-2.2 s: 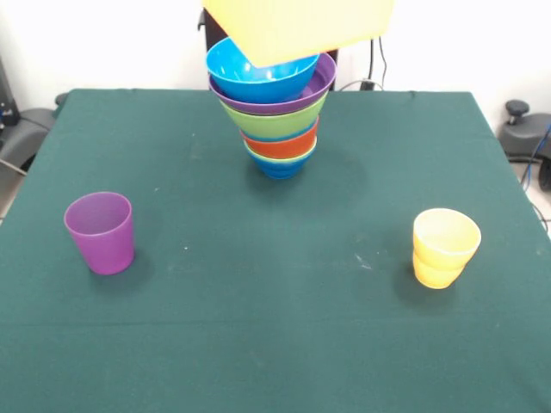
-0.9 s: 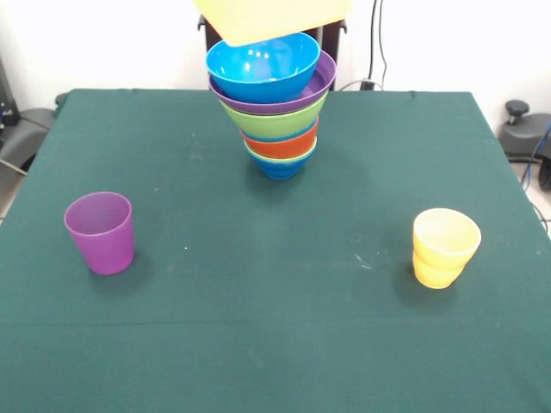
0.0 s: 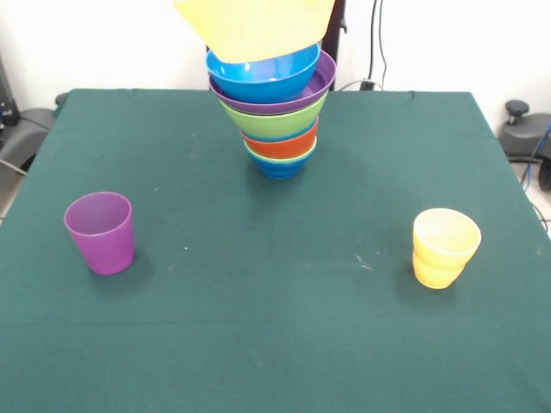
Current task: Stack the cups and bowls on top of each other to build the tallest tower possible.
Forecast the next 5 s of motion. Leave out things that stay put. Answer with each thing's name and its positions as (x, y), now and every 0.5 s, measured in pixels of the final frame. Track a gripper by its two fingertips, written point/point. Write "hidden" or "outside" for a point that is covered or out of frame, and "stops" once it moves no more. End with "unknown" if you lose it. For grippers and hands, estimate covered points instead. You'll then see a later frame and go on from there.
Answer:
large yellow bowl: (257, 16) (257, 20) (260, 22) (263, 27) (267, 30) (266, 30) (263, 30) (244, 30) (241, 34) (244, 36) (248, 38)
gripper: outside outside (306, 5)/(306, 5) (309, 11)/(309, 11) (312, 16)/(312, 16) (311, 16)/(311, 16) (307, 17)/(307, 17) (284, 22)/(284, 22) (280, 28)/(280, 28) (285, 31)/(285, 31) (292, 34)/(292, 34)

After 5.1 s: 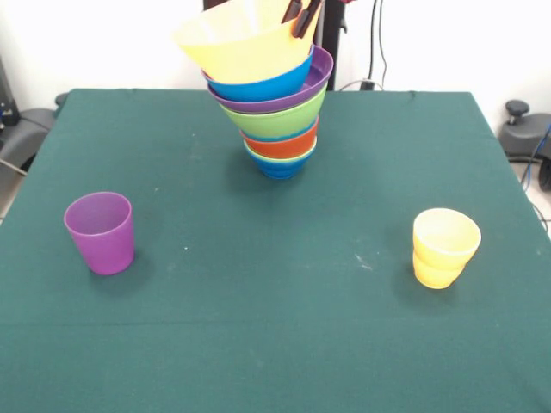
gripper: (293, 35)/(293, 35) (297, 37)/(297, 37) (299, 38)/(299, 38) (302, 44)/(302, 44) (309, 44)/(309, 44) (309, 44)/(309, 44) (309, 44)/(309, 44) (310, 44)/(309, 44) (324, 52)/(298, 33) (324, 51)/(297, 32) (324, 57)/(298, 38)

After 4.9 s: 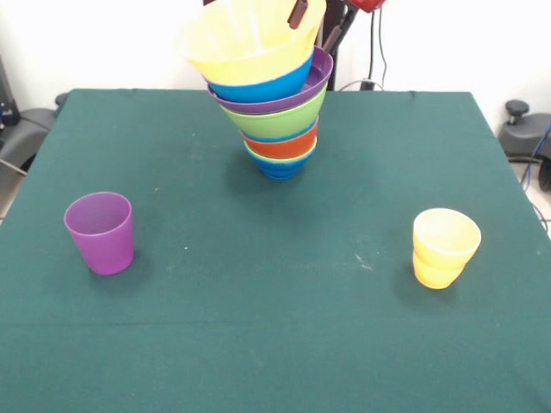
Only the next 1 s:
gripper: (324, 52)/(298, 33) (322, 63)/(296, 44) (319, 68)/(295, 49)

